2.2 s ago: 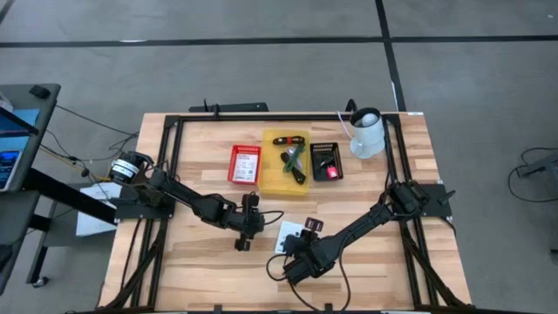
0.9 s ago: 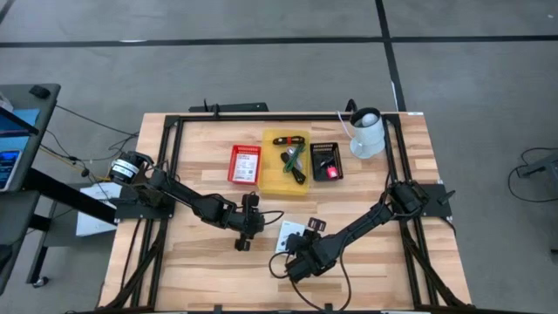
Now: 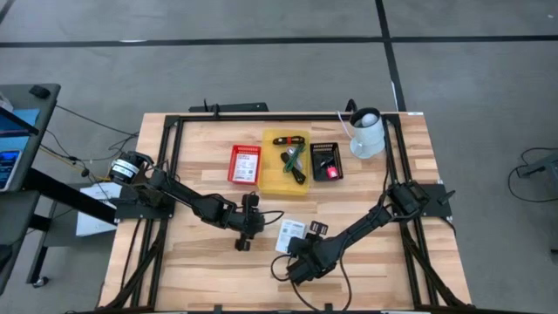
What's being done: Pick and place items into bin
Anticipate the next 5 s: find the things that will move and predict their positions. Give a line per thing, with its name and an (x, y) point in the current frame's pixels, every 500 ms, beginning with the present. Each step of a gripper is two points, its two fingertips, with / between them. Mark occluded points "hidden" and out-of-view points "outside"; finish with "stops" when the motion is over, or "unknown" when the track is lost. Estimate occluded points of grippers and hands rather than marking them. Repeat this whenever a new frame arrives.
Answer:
robot's left gripper: (261, 220)/(260, 230) (270, 226)/(268, 236) (267, 223)/(264, 232) (268, 221)/(265, 230) (279, 230)/(276, 239) (282, 234)/(279, 243) (282, 235)/(279, 244) (281, 236)/(277, 245) stops
robot's right gripper: (304, 248)/(306, 241) (304, 247)/(306, 241) (303, 246)/(305, 239) (302, 244)/(304, 237) (302, 244)/(304, 238) (300, 242)/(302, 235) (298, 241)/(300, 235) (298, 242)/(299, 235) (293, 244)/(294, 236) (291, 241)/(292, 234) (289, 238)/(289, 231)

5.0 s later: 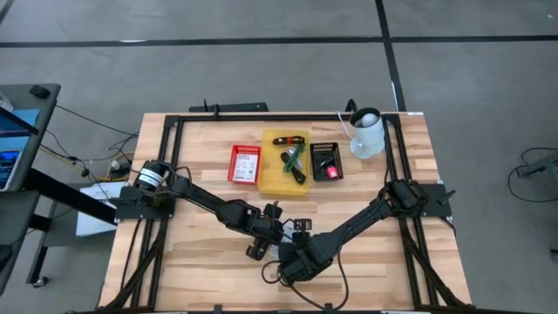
robot's left gripper: (278, 233)/(274, 242) (282, 234)/(278, 243) (282, 234)/(278, 243) (282, 235)/(278, 244) (281, 234)/(277, 243) (280, 234)/(276, 243) (277, 228)/(273, 237) (270, 222)/(266, 231) (262, 215)/(259, 225) (269, 212)/(269, 223) (274, 210)/(275, 221)
robot's right gripper: (289, 238)/(289, 231) (283, 234)/(283, 227) (284, 235)/(285, 228) (286, 239)/(286, 232) (286, 240)/(286, 230) (290, 239)/(289, 227) (289, 235)/(288, 224) (289, 235)/(288, 224) (301, 236)/(300, 224) (319, 248)/(321, 234) (336, 263)/(338, 256)

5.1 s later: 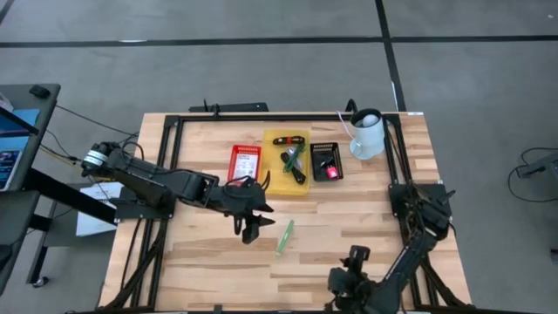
white and green flat box: (285, 237) (285, 237) (285, 237) (285, 237) (285, 237) (285, 237) (285, 237) (283, 236) (281, 235) (277, 230) (269, 217)
robot's left gripper: (274, 211)/(275, 221) (276, 220)/(279, 229) (283, 222)/(287, 232) (283, 221)/(288, 230) (282, 224)/(287, 232) (282, 225)/(286, 234) (286, 226)/(290, 236) (286, 224)/(291, 235) (280, 227)/(285, 238) (278, 230)/(280, 235) (270, 222)/(271, 225)
robot's right gripper: (339, 266)/(341, 258) (344, 274)/(347, 261) (347, 278)/(351, 264) (350, 280)/(354, 266) stops

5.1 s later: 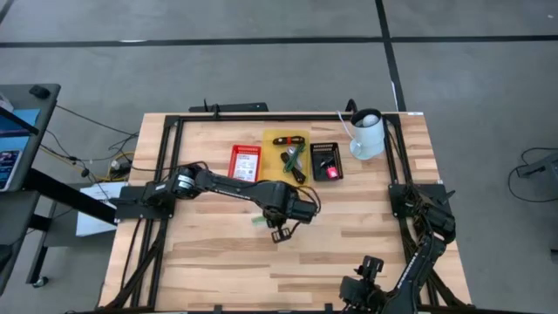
white and green flat box: (268, 214) (263, 174) (261, 151) (258, 145) (254, 149) (250, 153) stops
robot's left gripper: (270, 216)/(271, 220) (273, 177)/(275, 180) (264, 143)/(267, 145) (253, 139)/(256, 141) (239, 150)/(242, 152) (247, 151)/(249, 153) (245, 151)/(252, 156) (237, 148)/(245, 155) (218, 116)/(228, 123) (214, 120)/(224, 130) (222, 152)/(228, 162)
robot's right gripper: (351, 284)/(355, 270) (351, 284)/(355, 270) (348, 281)/(352, 267) (348, 282)/(352, 267) (349, 282)/(352, 268) (348, 282)/(352, 268) (347, 283)/(351, 269) (347, 283)/(350, 268) (337, 275)/(341, 261) (298, 235)/(306, 222) (311, 183)/(318, 174)

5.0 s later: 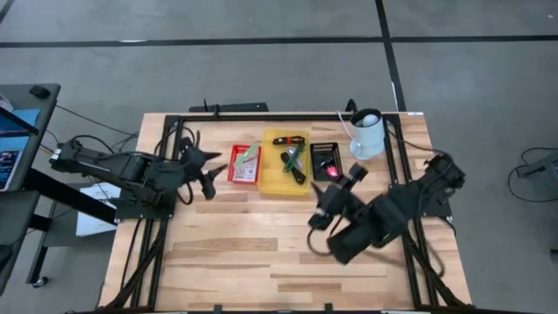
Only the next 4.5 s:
robot's left gripper: (222, 152)/(228, 162) (229, 174)/(232, 185) (226, 180)/(227, 191) (224, 183)/(225, 194) (224, 183)/(225, 194) (225, 183)/(225, 195) (225, 189)/(226, 200) stops
robot's right gripper: (311, 183)/(318, 174) (319, 166)/(321, 160) (326, 159)/(327, 154) (332, 162)/(333, 157) (333, 181)/(333, 177) stops

